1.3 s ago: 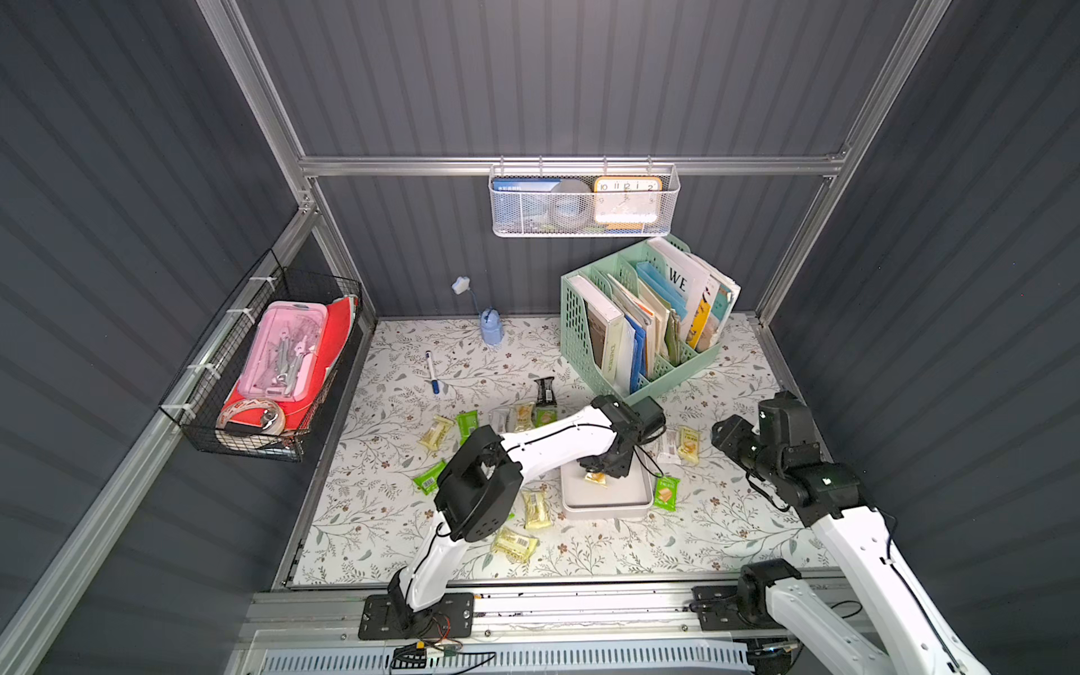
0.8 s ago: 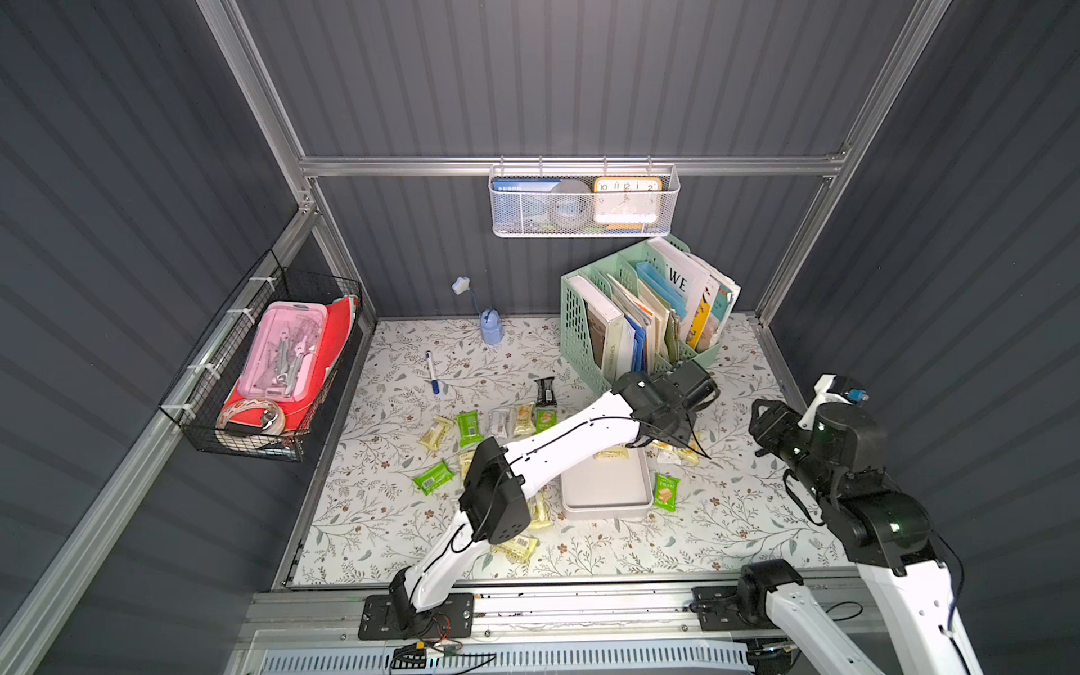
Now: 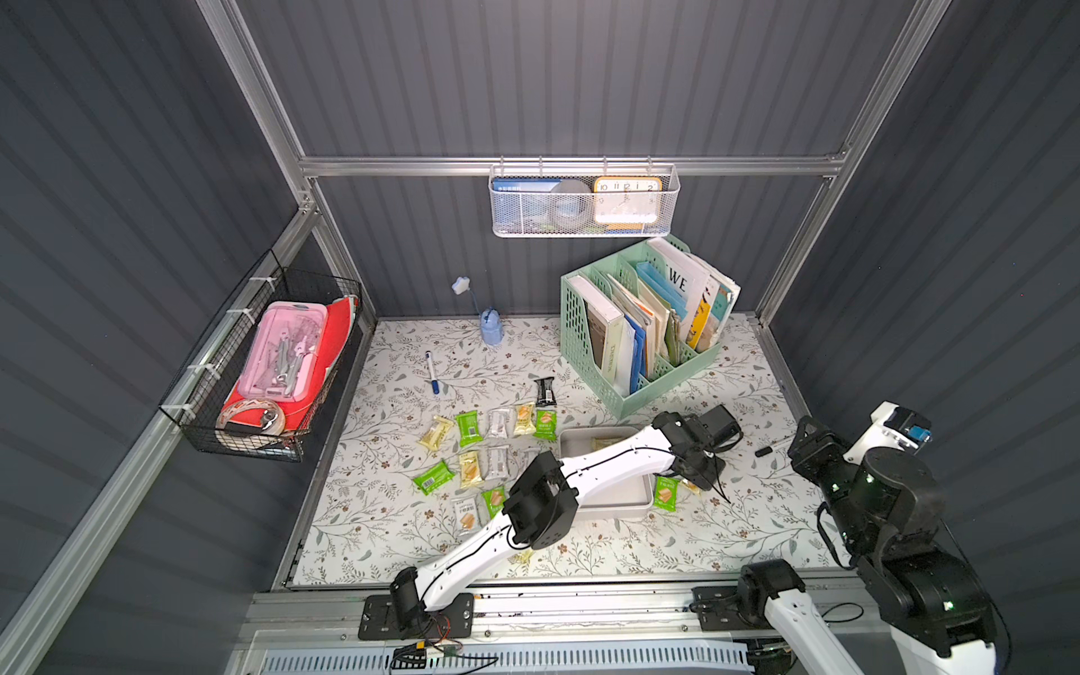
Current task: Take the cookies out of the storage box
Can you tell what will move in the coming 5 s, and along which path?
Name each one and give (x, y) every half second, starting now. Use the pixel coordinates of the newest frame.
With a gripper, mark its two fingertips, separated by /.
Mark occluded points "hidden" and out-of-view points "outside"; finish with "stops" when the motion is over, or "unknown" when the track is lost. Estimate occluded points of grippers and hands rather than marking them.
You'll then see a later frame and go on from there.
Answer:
left gripper: (688, 479)/(700, 484) (689, 481)/(703, 488) (674, 459)/(686, 463) (593, 432)/(607, 434) (516, 437)/(529, 442) (498, 447)/(511, 452) stops
right gripper: (791, 447)/(802, 424) (787, 446)/(797, 422) (759, 428)/(766, 406) (700, 410)/(701, 395) (628, 427)/(628, 412) (607, 441)/(607, 426) (601, 446)/(601, 431) (599, 449)/(599, 434) (602, 451)/(602, 438) (604, 451)/(604, 440) (610, 441)/(610, 431)

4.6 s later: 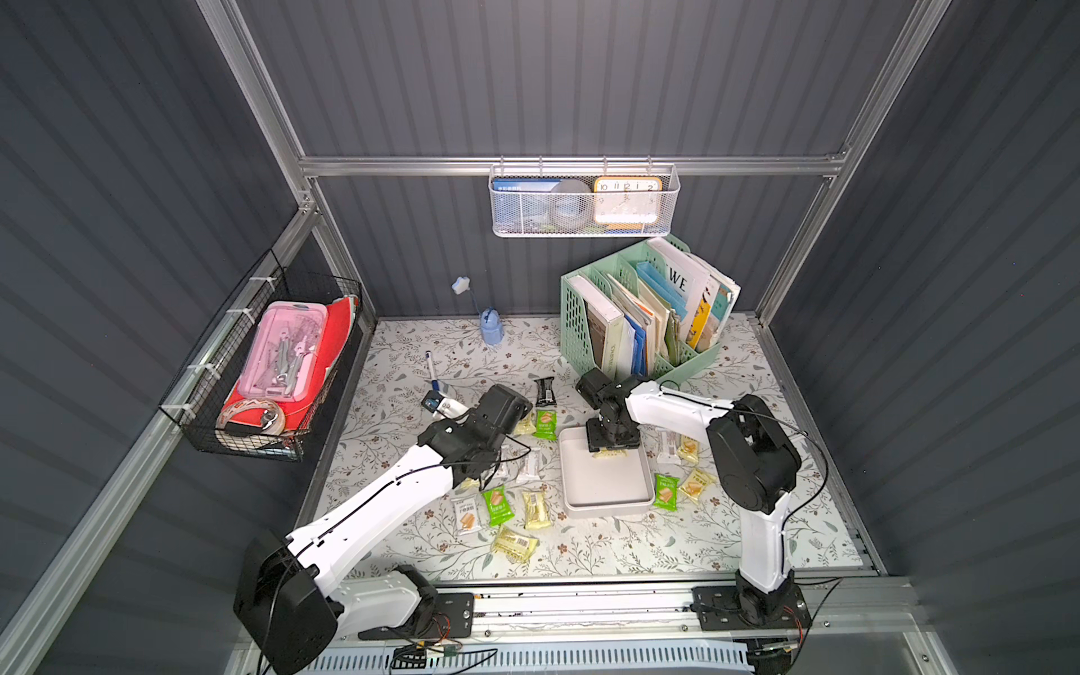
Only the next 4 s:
long yellow cookie packet: (611, 447) hidden hidden (721, 447) (722, 456) stops
left gripper: (496, 444)/(510, 449) (496, 444)/(510, 449) (498, 442)/(511, 447) (501, 437)/(515, 442) (498, 439)/(512, 444) (471, 414)/(486, 418) (439, 410)/(457, 416) (434, 406)/(455, 409) (430, 409)/(451, 409)
right gripper: (604, 451)/(604, 440) (613, 439)/(613, 428) (668, 437)/(670, 427) (715, 445)/(721, 435) (708, 438)/(719, 422) (719, 441)/(731, 423) (707, 430)/(715, 410) (696, 425)/(702, 404) (694, 424)/(699, 402)

